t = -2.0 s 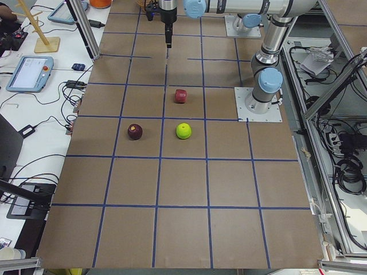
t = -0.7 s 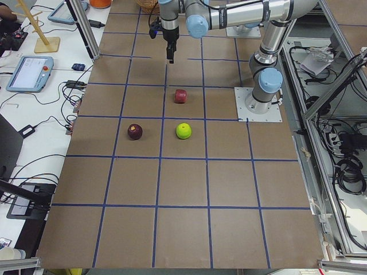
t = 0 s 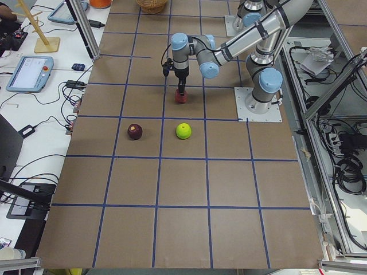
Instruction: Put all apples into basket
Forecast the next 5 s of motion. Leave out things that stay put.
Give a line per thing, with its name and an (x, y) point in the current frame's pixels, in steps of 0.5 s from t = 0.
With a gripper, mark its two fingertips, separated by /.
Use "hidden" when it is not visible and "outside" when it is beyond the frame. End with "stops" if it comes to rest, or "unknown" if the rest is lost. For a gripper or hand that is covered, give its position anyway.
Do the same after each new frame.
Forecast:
red apple: (181, 96) (181, 96) (180, 95) (174, 83) (169, 70) (164, 59) (163, 56) (163, 56) (163, 56) hidden (163, 56)
robot's left gripper: (183, 96)/(184, 85) (183, 100)/(184, 90) (180, 102)/(182, 92) (176, 99)/(178, 90) (168, 79)/(168, 70) (163, 63)/(162, 54) (165, 59)/(164, 51) (168, 57)/(167, 47) (165, 70)/(166, 59) (176, 102)/(178, 90) (182, 129)/(185, 115)
robot's right gripper: outside outside outside outside outside outside outside outside (166, 2)/outside (158, 39)/(159, 30) (163, 57)/(162, 48)

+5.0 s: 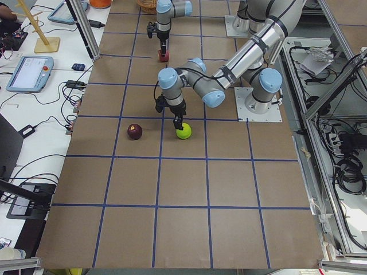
red apple: (163, 56) (162, 50) (160, 45) (159, 41) hidden hidden hidden hidden hidden hidden hidden
green apple: (183, 131) (183, 131) (183, 131) (181, 125) (173, 105) (165, 84) (164, 64) (167, 54) stops
robot's left gripper: (182, 130)/(185, 116) (182, 134)/(184, 121) (182, 138)/(185, 125) (182, 137)/(185, 126) (175, 122)/(177, 111) (164, 91)/(163, 81) (164, 64)/(162, 56) (169, 58)/(169, 49) (168, 57)/(167, 48) (164, 59)/(162, 49) (150, 77)/(151, 65)
robot's right gripper: (163, 57)/(162, 48) (164, 60)/(163, 51) (160, 51)/(160, 44) (155, 13)/(155, 6) outside outside outside outside outside (153, 1)/outside (159, 24)/(158, 16)

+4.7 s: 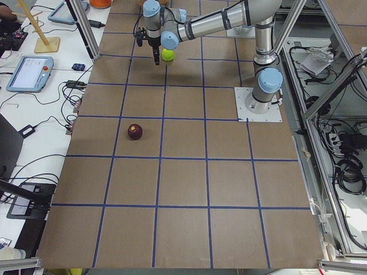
dark purple apple: (135, 132) (135, 132) (135, 132) (135, 132) (135, 131) (135, 130) (138, 121) (148, 93) (158, 65) (162, 54) (164, 54)
robot's left gripper: (158, 64)/(157, 54) (143, 94)/(145, 83) (132, 121)/(137, 108) (133, 134)/(139, 121) (133, 139)/(139, 126) (133, 140)/(139, 127) (135, 131)/(140, 120) (148, 95)/(149, 84) (159, 65)/(157, 56) (164, 60)/(163, 52) (166, 58)/(165, 48)
robot's right gripper: (155, 11)/(154, 4) (162, 38)/(162, 30) (167, 57)/(166, 49) (166, 59)/(166, 51) (160, 45)/(161, 38) (155, 11)/(155, 4) outside outside outside outside outside

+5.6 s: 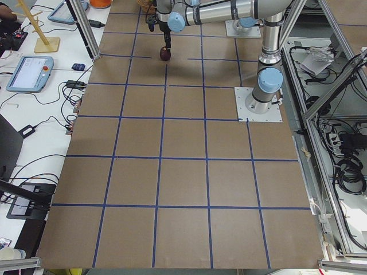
robot's left gripper: (169, 53)/(168, 43) (181, 50)/(181, 39) (176, 48)/(177, 37) stops
robot's right gripper: (156, 13)/(157, 7) (158, 35)/(160, 28) (162, 54)/(164, 45) (164, 61)/(166, 52) (161, 57)/(163, 49) (154, 27)/(155, 21) (155, 0)/outside (154, 0)/outside outside outside (167, 6)/outside

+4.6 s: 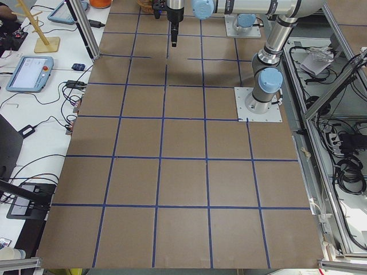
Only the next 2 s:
robot's right gripper: outside (169, 6)/outside (171, 2)/outside outside outside

